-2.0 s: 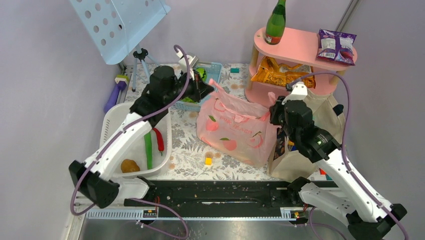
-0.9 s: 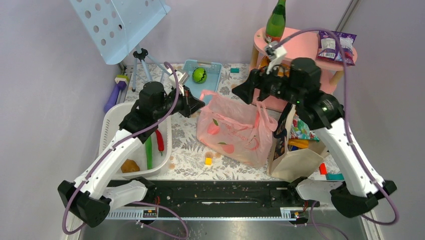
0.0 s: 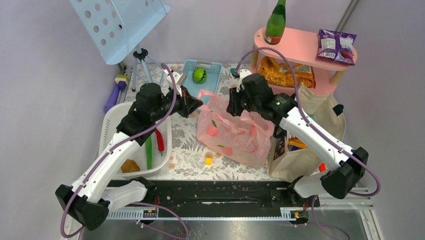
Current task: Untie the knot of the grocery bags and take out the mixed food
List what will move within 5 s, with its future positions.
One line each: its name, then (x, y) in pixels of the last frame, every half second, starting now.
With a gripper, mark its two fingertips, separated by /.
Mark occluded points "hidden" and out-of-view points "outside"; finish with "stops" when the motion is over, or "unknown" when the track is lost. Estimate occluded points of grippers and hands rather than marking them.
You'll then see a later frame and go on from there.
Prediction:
pink plastic grocery bag: (236, 131) (234, 131) (232, 130) (231, 129) (229, 129) (226, 131) (224, 134) (222, 135) (222, 135) (222, 136) (220, 128)
pale green celery bunch: hidden hidden hidden hidden hidden (229, 139) hidden hidden hidden (224, 129) (222, 123)
robot's left gripper: (202, 102)/(202, 102) (180, 93)/(180, 93) (175, 92)/(175, 92) (180, 92)/(180, 92) (179, 92)/(179, 92) (177, 94)/(177, 94) (174, 95)/(175, 95) (175, 95)/(175, 95) (175, 98)/(176, 98) (172, 96)/(172, 96) (169, 94)/(169, 95)
robot's right gripper: (227, 110)/(232, 109) (247, 127)/(266, 124) (248, 129)/(268, 127) (228, 111)/(237, 109) (219, 131)/(228, 128) (215, 141)/(228, 135) (214, 144)/(223, 138) (213, 150)/(223, 142) (220, 146)/(222, 144) (221, 135)/(222, 134) (224, 127)/(226, 126)

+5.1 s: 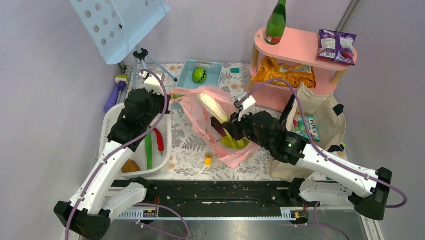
pink plastic grocery bag: (219, 124) (222, 128) (219, 131) (209, 141) (208, 142) (207, 144) (204, 143) (205, 141) (218, 131) (219, 133) (224, 130)
pale green celery bunch: (220, 120) (216, 118) (213, 101) (195, 101) (189, 100) (173, 87) (139, 94) (133, 135) (139, 141) (147, 141) (150, 141)
robot's left gripper: (169, 96)/(170, 96) (172, 94)/(175, 94) (161, 88)/(181, 97) (186, 83)/(196, 97) (195, 89)/(197, 91) (173, 73)/(178, 74) (130, 81)/(138, 81) (125, 110)/(132, 110) (131, 117)/(138, 117) (129, 120)/(151, 118) (171, 111)/(189, 111)
robot's right gripper: (223, 123)/(225, 122) (215, 122)/(217, 120) (208, 102)/(211, 101) (191, 102)/(193, 100) (187, 106)/(190, 103) (199, 111)/(214, 96) (197, 131)/(212, 117) (201, 132)/(201, 132) (234, 110)/(234, 110) stops

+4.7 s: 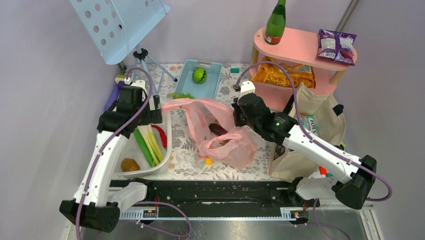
pink plastic grocery bag: (219, 134) (227, 129) (228, 128) (228, 128) (226, 123) (227, 121) (230, 121) (229, 122) (228, 125) (228, 127) (230, 128)
robot's left gripper: (137, 118)/(159, 116) (185, 113)/(202, 113) (198, 119)/(214, 122) (198, 125)/(213, 127) (201, 124)/(201, 124) (201, 120)/(201, 120) (204, 116)/(204, 116) stops
robot's right gripper: (234, 113)/(234, 113) (238, 111)/(238, 111) (244, 110)/(244, 110) (244, 111)/(244, 111) (250, 110)/(250, 110) (255, 106)/(272, 104) (229, 97)/(239, 93) (221, 135)/(229, 132) (222, 146)/(237, 144) (220, 149)/(235, 147) (219, 130)/(235, 128)

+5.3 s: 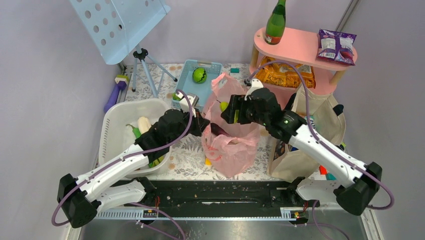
pink plastic grocery bag: (230, 129) (230, 129) (230, 128) (231, 128) (230, 127) (230, 127) (231, 127) (232, 129) (232, 141) (233, 146) (235, 146)
green pear: (229, 110) (233, 98) (220, 69) (208, 59) (204, 74) (193, 82) (188, 85) hidden (187, 87) stops
robot's left gripper: (209, 121)/(209, 121) (206, 120)/(210, 121) (185, 113)/(199, 117) (165, 111)/(182, 113) (159, 110)/(179, 113) (162, 110)/(182, 114) (186, 105)/(203, 110) (201, 90)/(219, 94) (217, 100)/(217, 100) (197, 114)/(214, 118) (208, 140)/(224, 141)
robot's right gripper: (222, 115)/(236, 113) (227, 109)/(239, 101) (212, 70)/(227, 64) (197, 52)/(213, 48) (197, 76)/(213, 72) (195, 76)/(211, 71) (209, 64)/(228, 58) (230, 110)/(247, 104) (237, 173)/(244, 169) (238, 180)/(253, 169) (230, 173)/(246, 163)

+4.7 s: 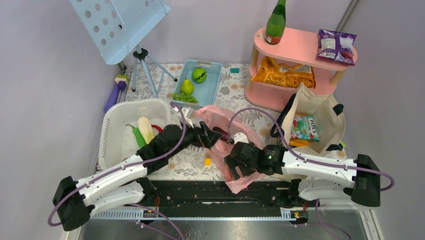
pink plastic grocery bag: (234, 145) (236, 146) (236, 147) (235, 146) (233, 144) (231, 144) (232, 139) (232, 138) (224, 140) (210, 139) (196, 150)
purple eggplant: (222, 135) (224, 135) (225, 136) (223, 136) (222, 136) (224, 134) (231, 127) (241, 113) (232, 96) (199, 86) (187, 86)
robot's left gripper: (206, 130)/(221, 134) (212, 144)/(217, 144) (213, 150)/(213, 150) (211, 150)/(211, 150) (209, 151)/(209, 151) (206, 150)/(206, 150) (209, 137)/(209, 137) (202, 125)/(219, 128) (172, 104)/(192, 107) (147, 98)/(168, 98) (161, 107)/(179, 115)
robot's right gripper: (233, 174)/(249, 164) (231, 172)/(248, 162) (228, 151)/(239, 145) (222, 142)/(232, 136) (222, 142)/(229, 137) (227, 141)/(231, 138) (233, 143)/(237, 140) (244, 129)/(249, 126) (250, 103)/(257, 100) (200, 103)/(205, 100) (192, 100)/(197, 97)

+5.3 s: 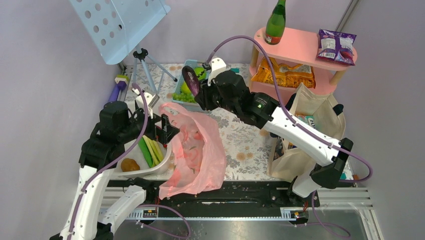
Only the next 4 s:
purple eggplant: (192, 82) (181, 86) (141, 106) (142, 150) (135, 155) stops
robot's left gripper: (162, 118)/(179, 128) (138, 101)/(161, 108) (119, 83)/(144, 85) (118, 84)/(143, 85) (116, 88)/(142, 85) (166, 84)/(187, 87) (165, 88)/(187, 93) (167, 88)/(188, 95) (167, 88)/(189, 95)
robot's right gripper: (196, 98)/(202, 95) (186, 103)/(192, 100) (140, 122)/(145, 119) (134, 133)/(148, 123) (160, 129)/(174, 118) (236, 95)/(254, 92) (301, 121)/(320, 130) (286, 143)/(304, 153) (282, 150)/(293, 158)

